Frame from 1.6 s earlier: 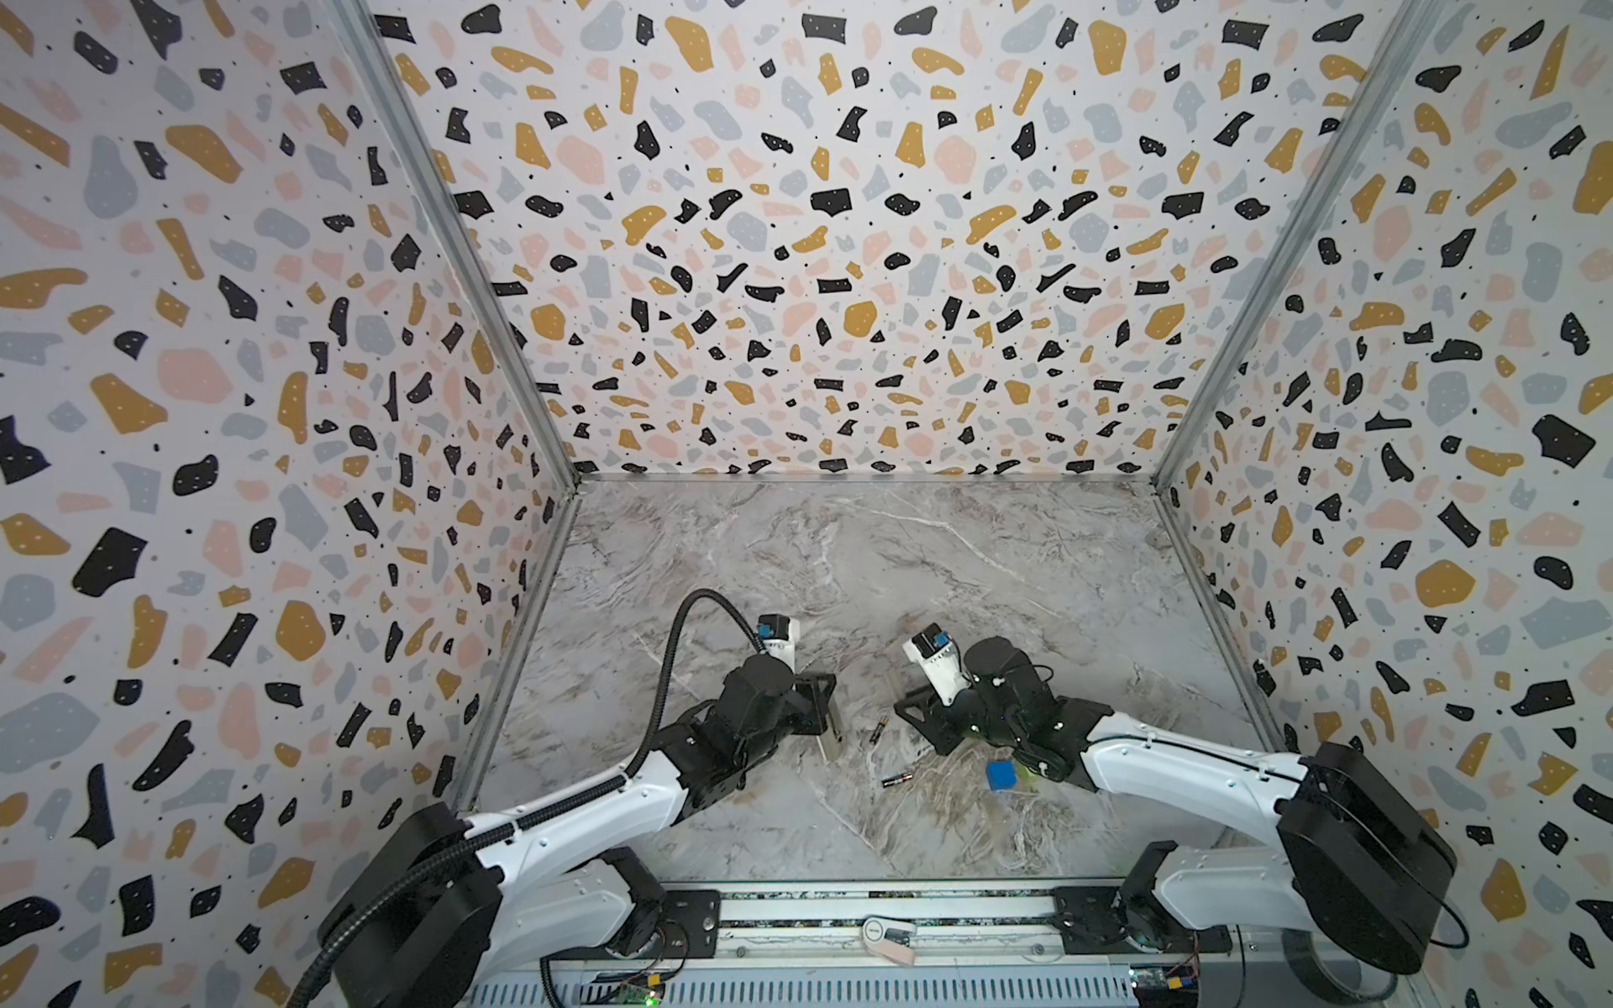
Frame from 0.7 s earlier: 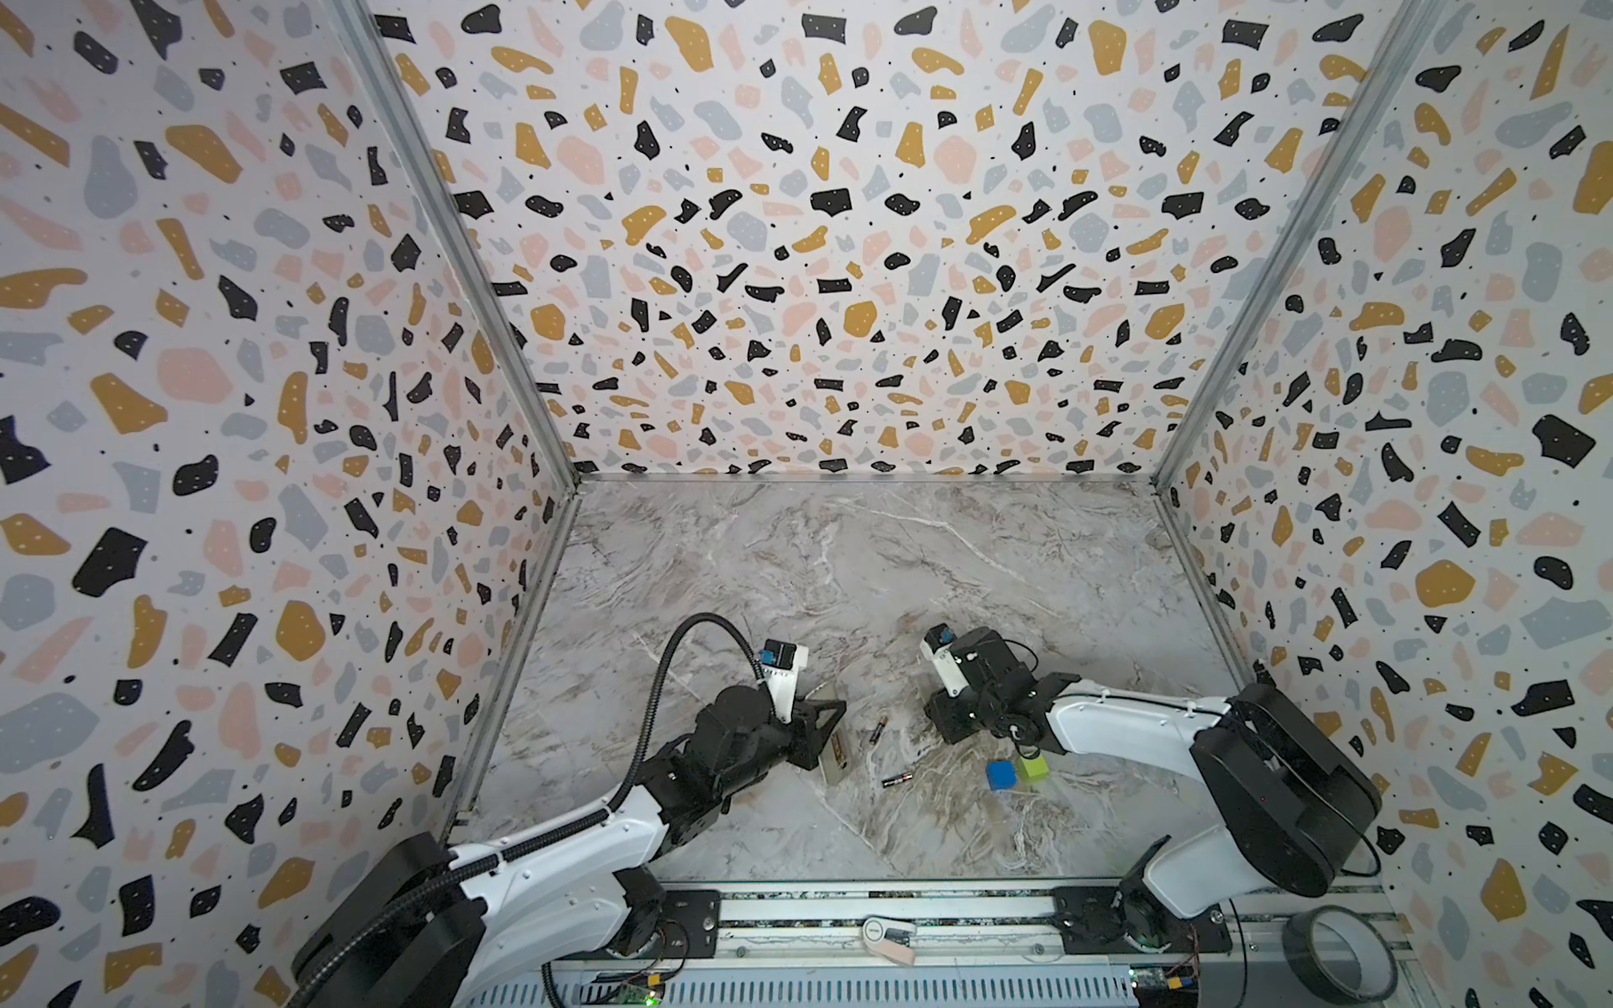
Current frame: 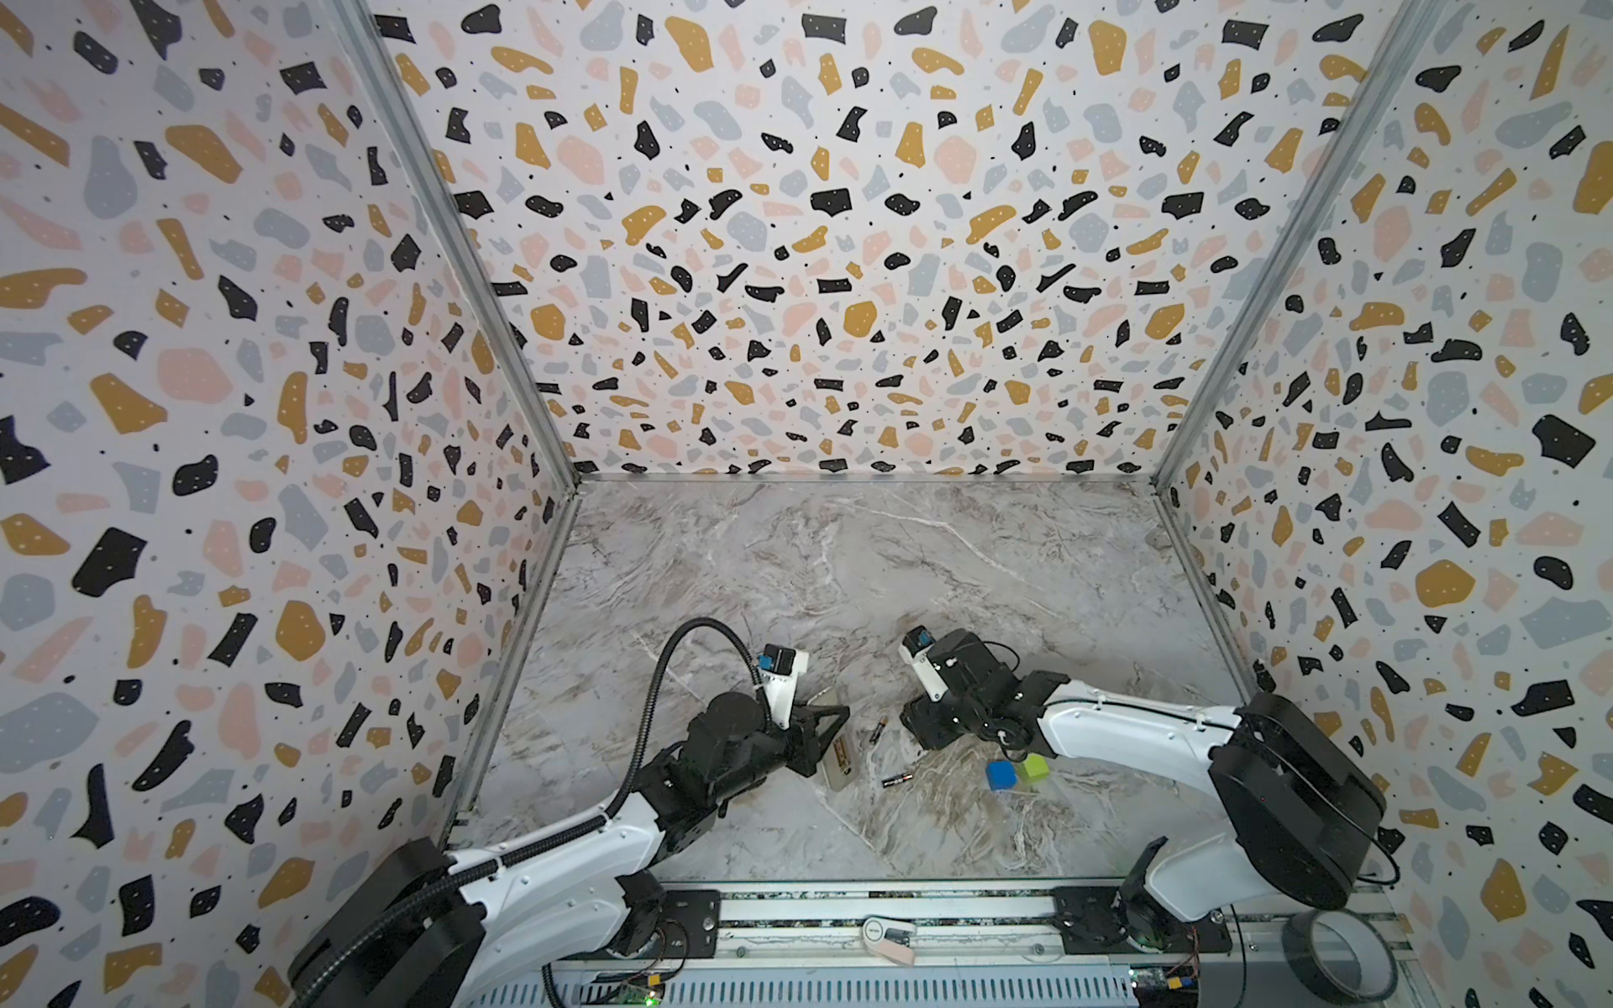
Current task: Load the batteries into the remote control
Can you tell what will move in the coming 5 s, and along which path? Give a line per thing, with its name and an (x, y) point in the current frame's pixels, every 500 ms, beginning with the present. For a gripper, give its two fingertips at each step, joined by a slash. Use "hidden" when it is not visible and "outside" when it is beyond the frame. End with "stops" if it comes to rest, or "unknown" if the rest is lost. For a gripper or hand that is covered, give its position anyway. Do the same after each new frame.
robot's left gripper: (836, 707)/(846, 711) (832, 714)/(842, 718) (819, 721)/(829, 725) (814, 717)/(825, 721) (804, 713)/(814, 715) (800, 714)/(811, 716) (800, 714)/(811, 715) (800, 713)/(811, 715) (811, 721)/(821, 723) stops
robot's right gripper: (904, 718)/(933, 701) (882, 727)/(902, 714) (874, 732)/(893, 720) (865, 728)/(886, 715) (849, 723)/(873, 709) (845, 724)/(869, 708) (855, 732)/(883, 713) (868, 727)/(880, 719) stops

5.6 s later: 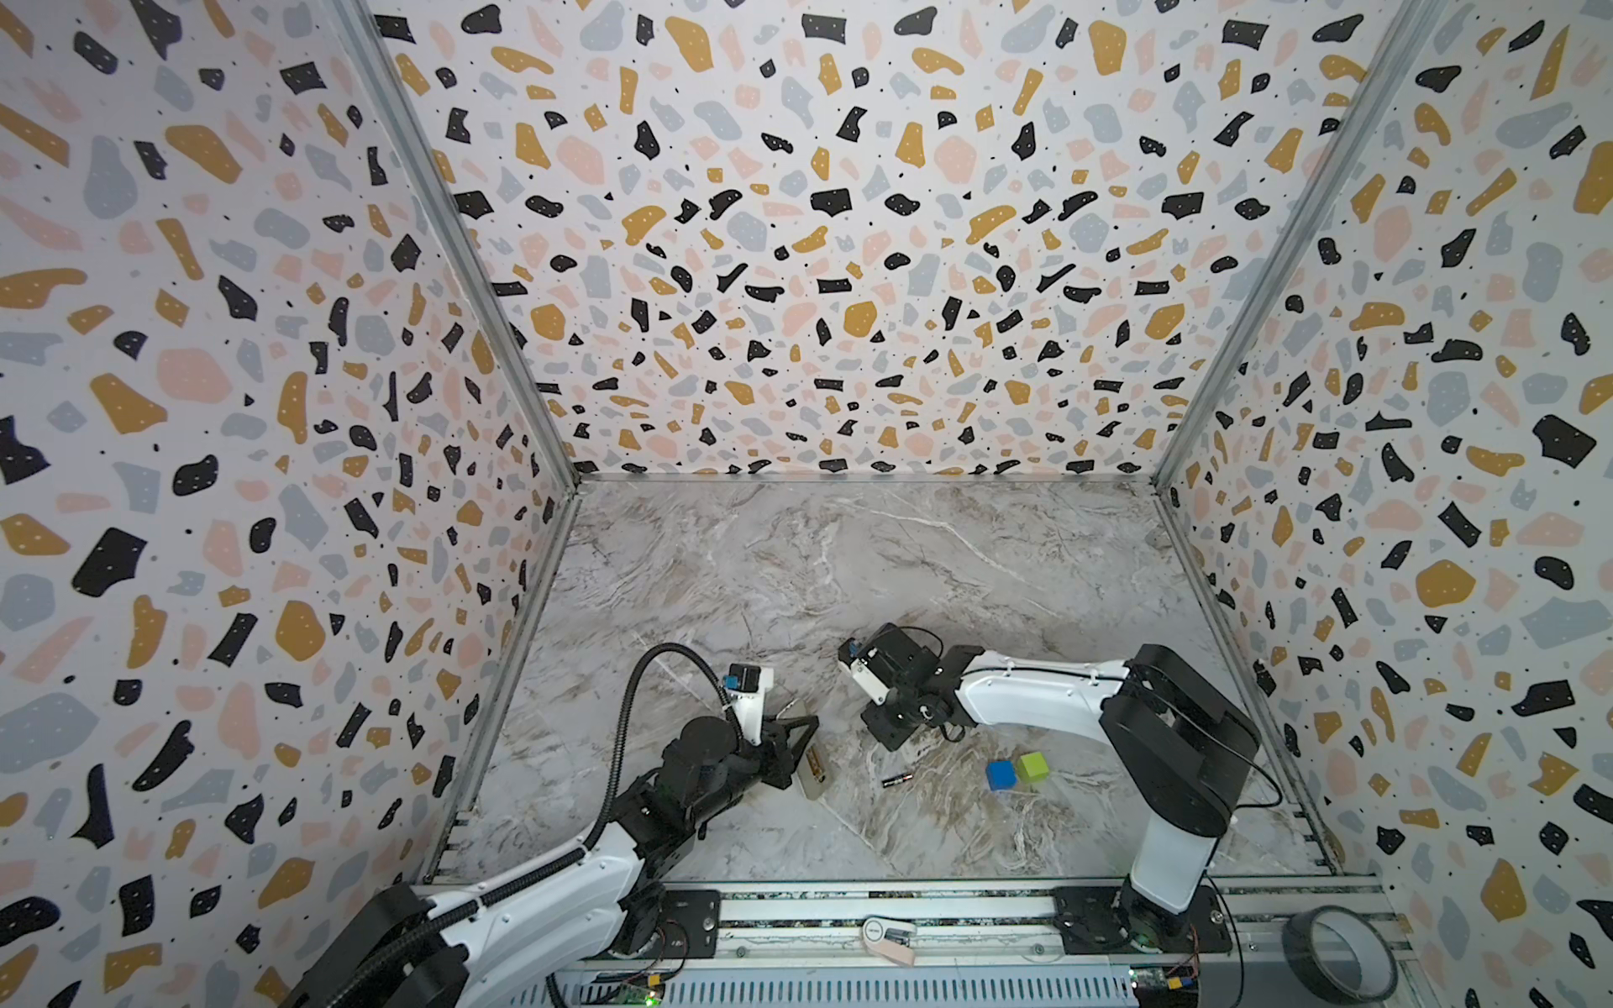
robot's right gripper: (875, 723)/(880, 718) (875, 726)/(879, 721) (882, 741)/(892, 730) (887, 739)/(892, 733) (891, 744)/(895, 738) (862, 741)/(865, 734) (842, 740)/(844, 732) (835, 727)/(838, 719) stops

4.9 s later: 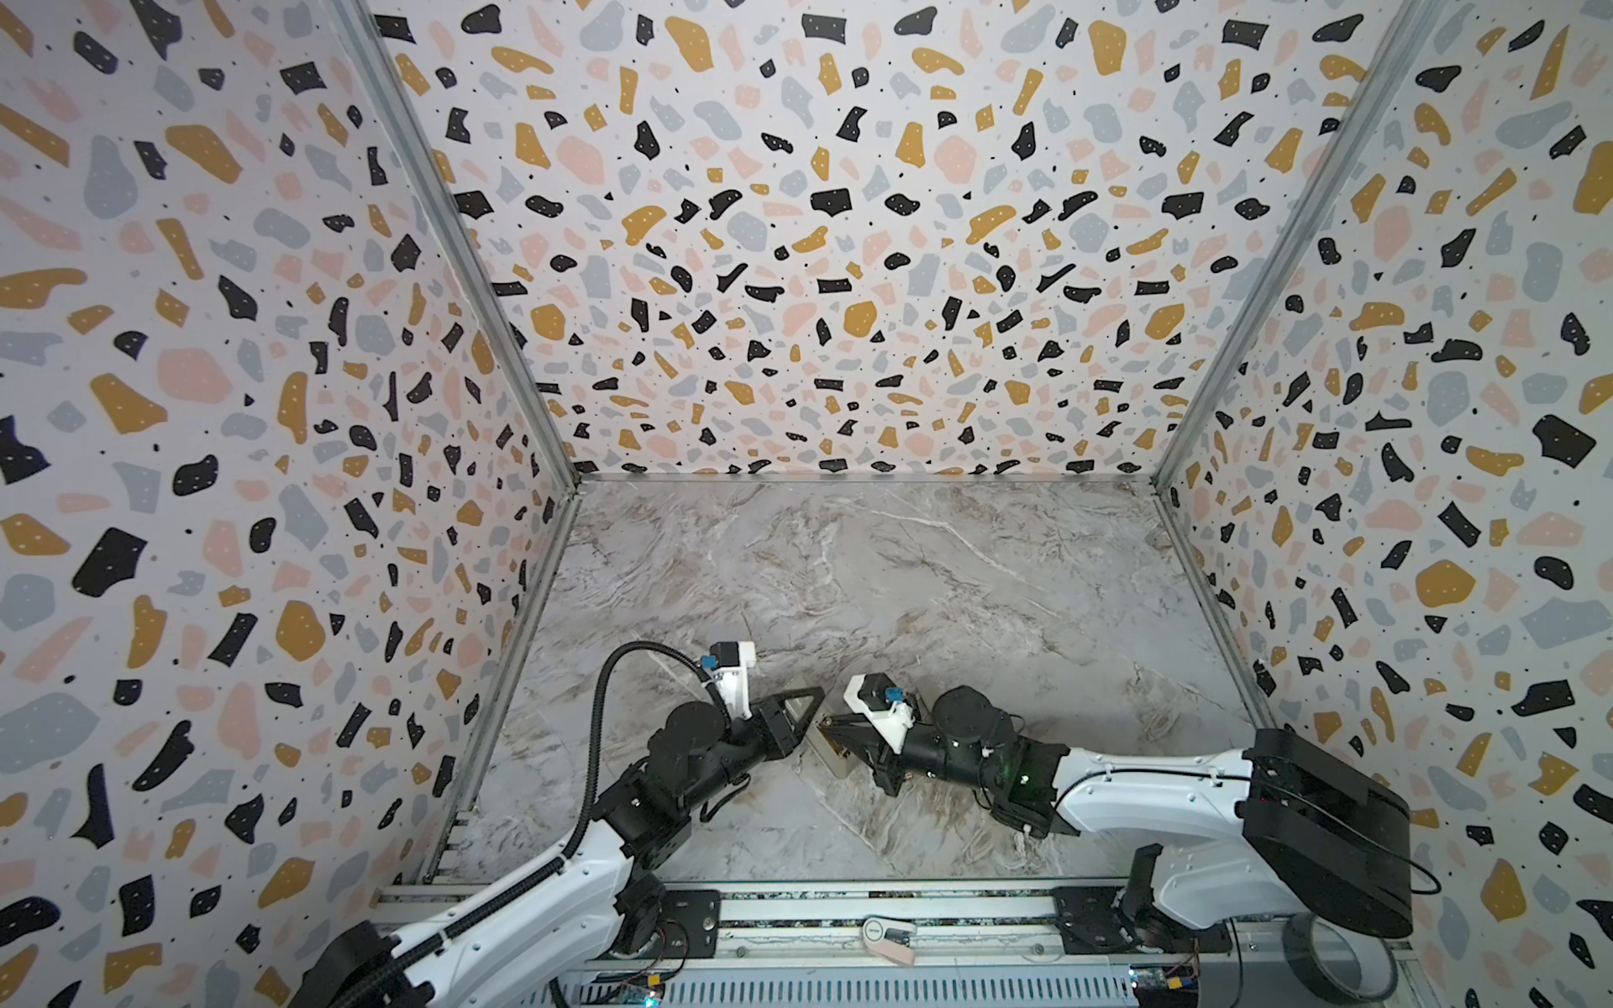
beige remote control: (827, 736) (828, 737) (829, 738) (830, 741) (832, 746) (834, 759) (834, 770) (834, 774) (831, 777) stops
black battery: (829, 731) (830, 732) (831, 733) (833, 737) (837, 746) (842, 762) (841, 775) (839, 782) (838, 784) (834, 786) hidden
robot's left gripper: (814, 696)/(821, 694) (813, 698)/(821, 696) (815, 699)/(823, 697) (817, 702)/(825, 701) (825, 705)/(833, 704) (831, 723)/(840, 723) (836, 724)/(845, 725) (834, 729)/(843, 729) (834, 729)/(843, 730) stops
robot's right gripper: (829, 726)/(833, 719) (828, 728)/(832, 719) (829, 730)/(837, 715) (829, 736)/(839, 712) (839, 750)/(850, 715) (847, 747)/(849, 726) (842, 751)/(842, 734) (843, 758)/(842, 744) (844, 763)/(843, 752) (840, 767)/(839, 759) (836, 772)/(835, 765)

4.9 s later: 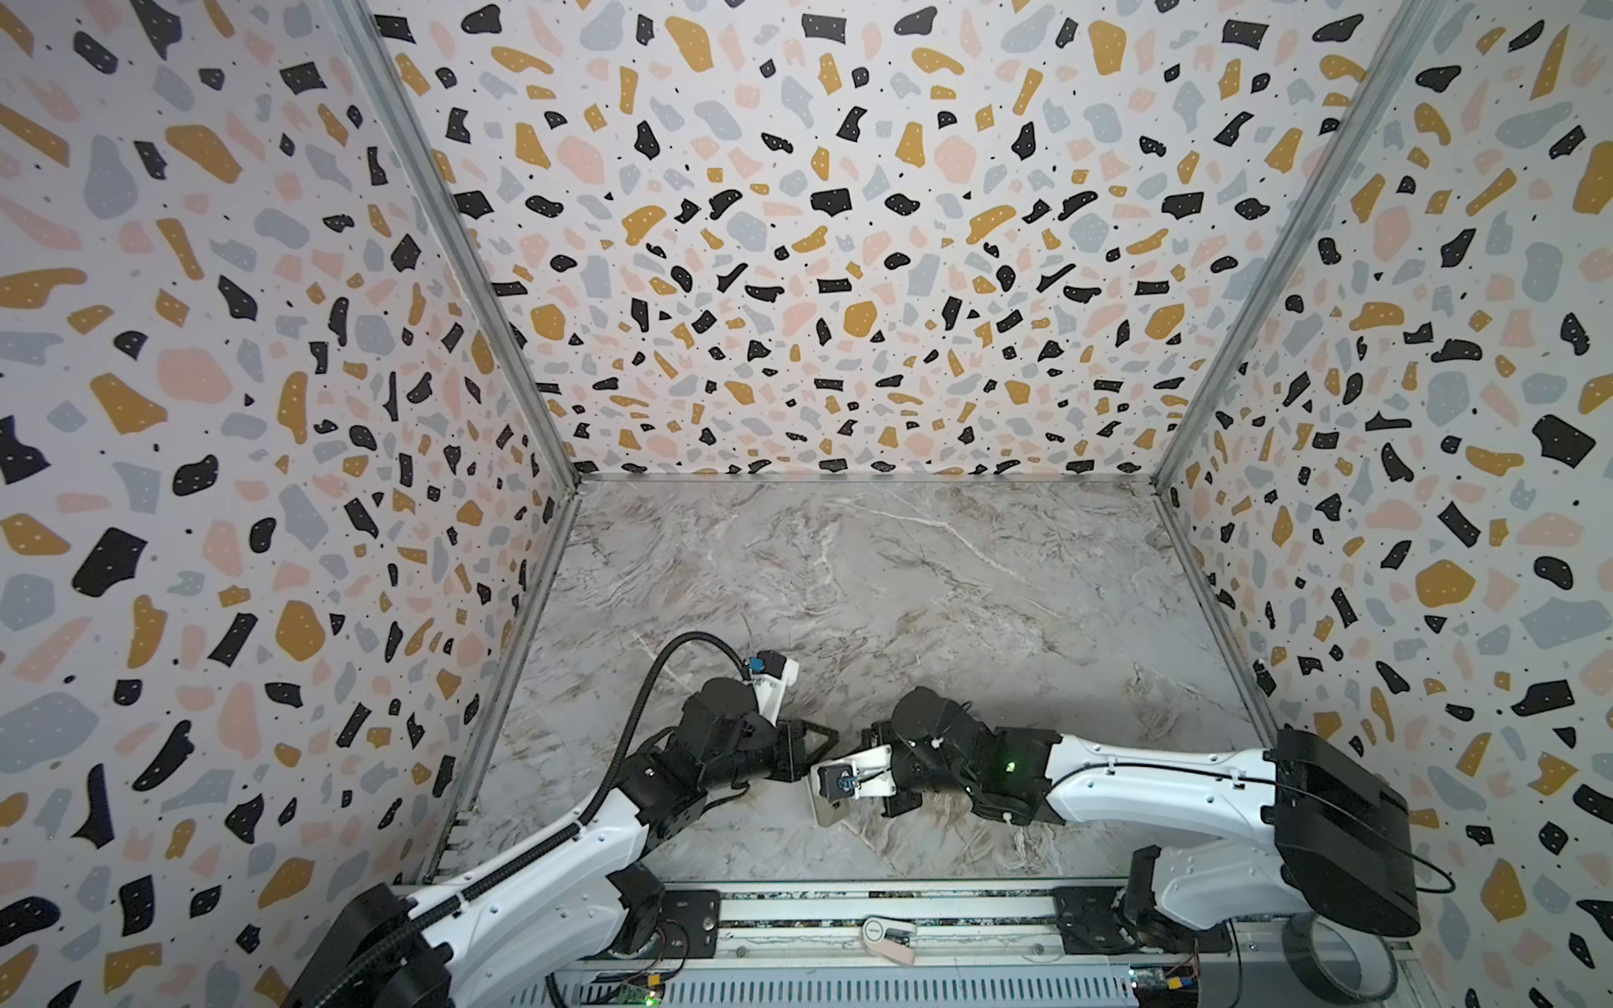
robot's right gripper: (837, 771)/(836, 763) (832, 775)/(831, 769) (826, 777)/(825, 771) (826, 775)/(825, 773) (832, 775)/(832, 769) (838, 769)/(838, 767) (835, 769)/(835, 767) (827, 761)/(827, 759) (821, 759)/(821, 755) (847, 763)/(859, 721) (891, 768)/(918, 719)

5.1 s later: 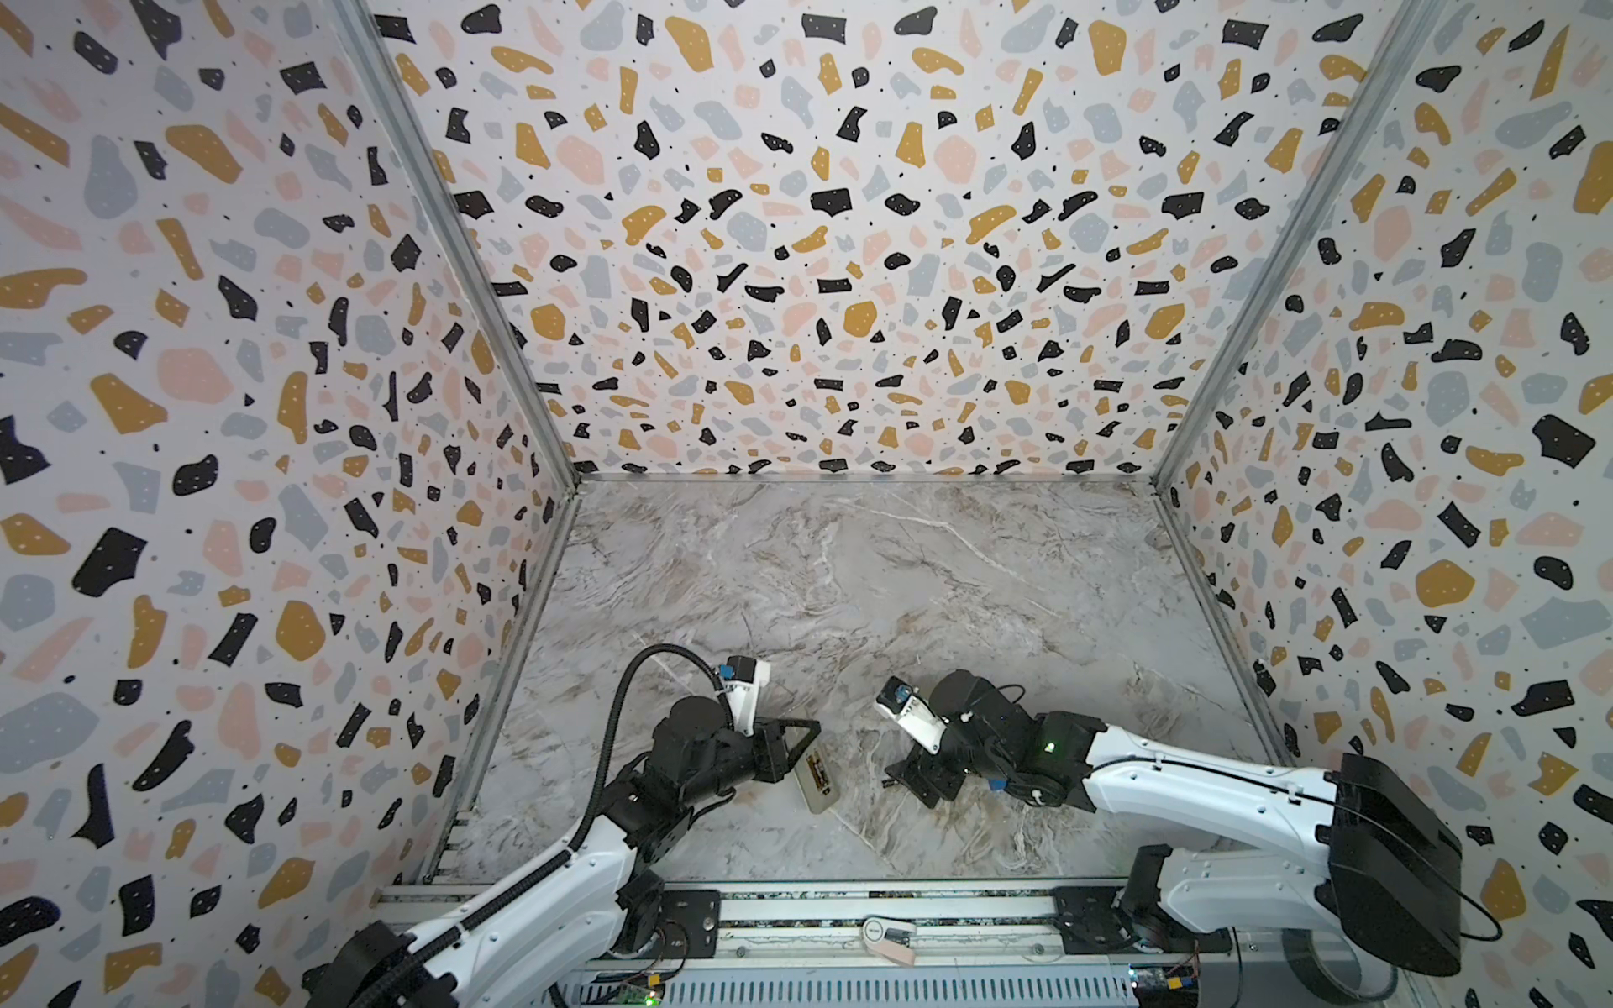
black battery: (895, 779) (895, 779) (895, 779) (895, 779) hidden hidden hidden hidden hidden hidden (882, 743)
robot's right gripper: (889, 771)/(919, 720) (893, 792)/(918, 737) (894, 799)/(912, 742) (889, 786)/(903, 739) (891, 777)/(899, 753) (890, 764)/(894, 755) (888, 757)/(891, 750) (877, 747)/(881, 741) (872, 755)/(889, 727) (890, 754)/(904, 734) (895, 758)/(901, 747)

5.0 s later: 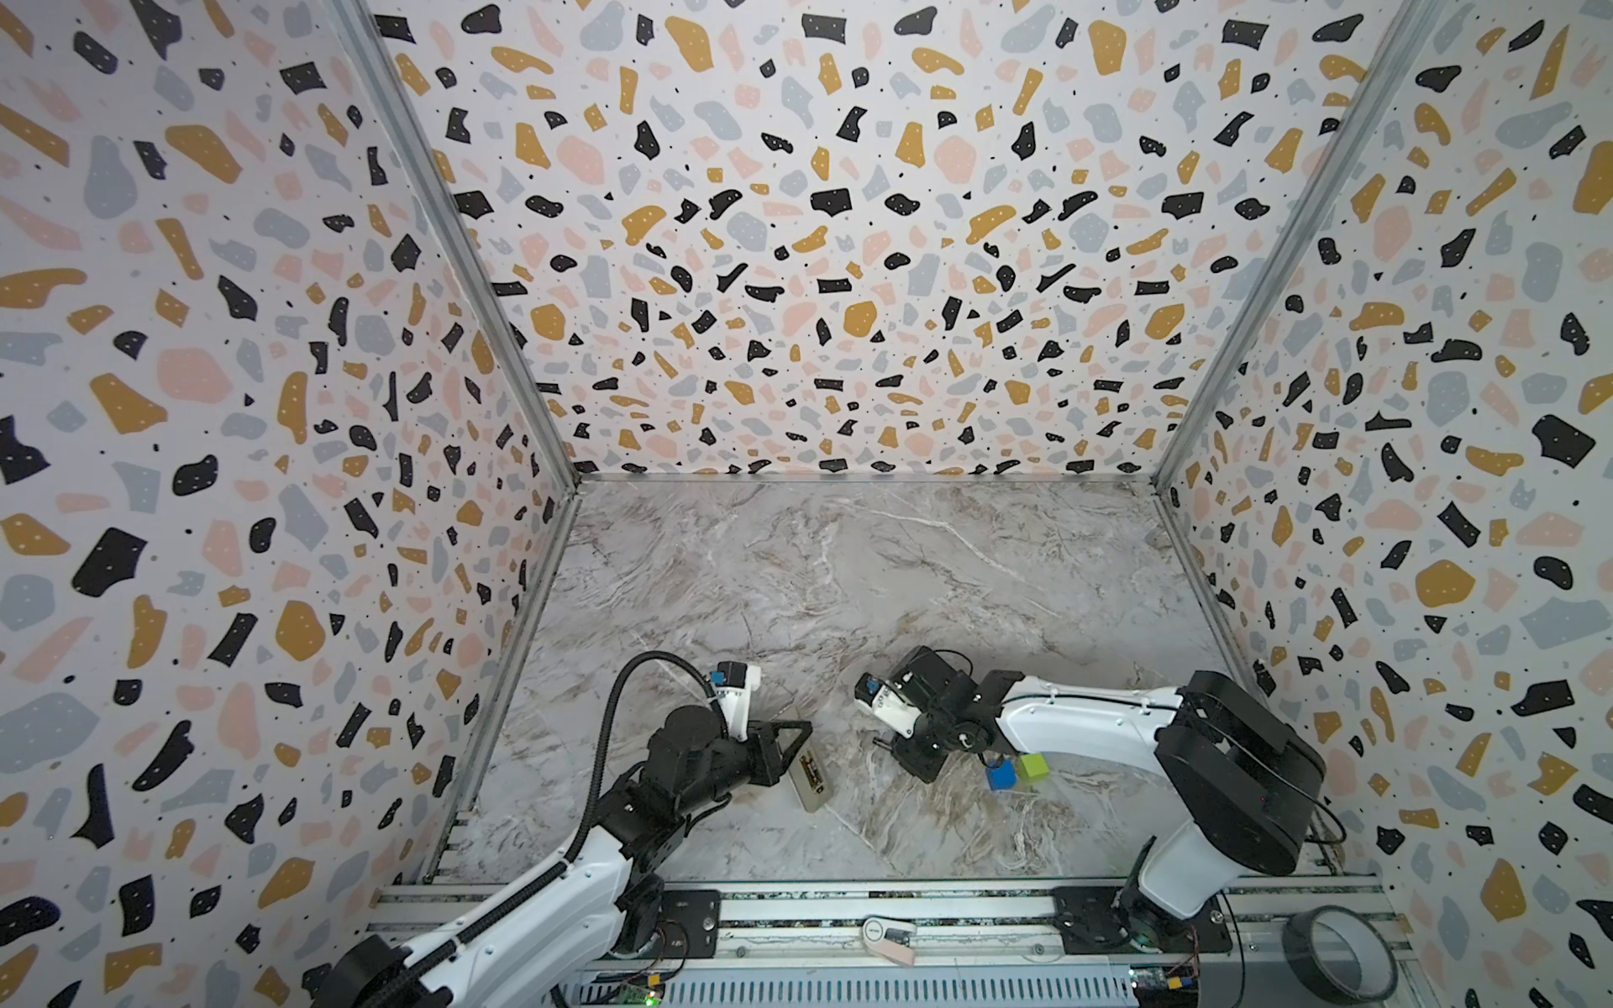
beige remote control: (804, 769) (804, 769) (806, 751) (804, 742) stops
black battery: (812, 776) (812, 776) (814, 756) (814, 747) stops
black battery: (882, 743) (882, 743) (877, 746) (850, 728) (821, 731) (812, 738) stops
robot's left gripper: (799, 727)/(809, 727) (799, 726)/(809, 726) (797, 711)/(806, 710) (791, 700)/(799, 698) stops
robot's right gripper: (895, 758)/(901, 747) (893, 756)/(897, 750) (887, 758)/(890, 752) (855, 748)/(858, 742) (839, 754)/(842, 748) (827, 753)/(830, 747) (821, 759)/(824, 753) (819, 752)/(822, 746) stops

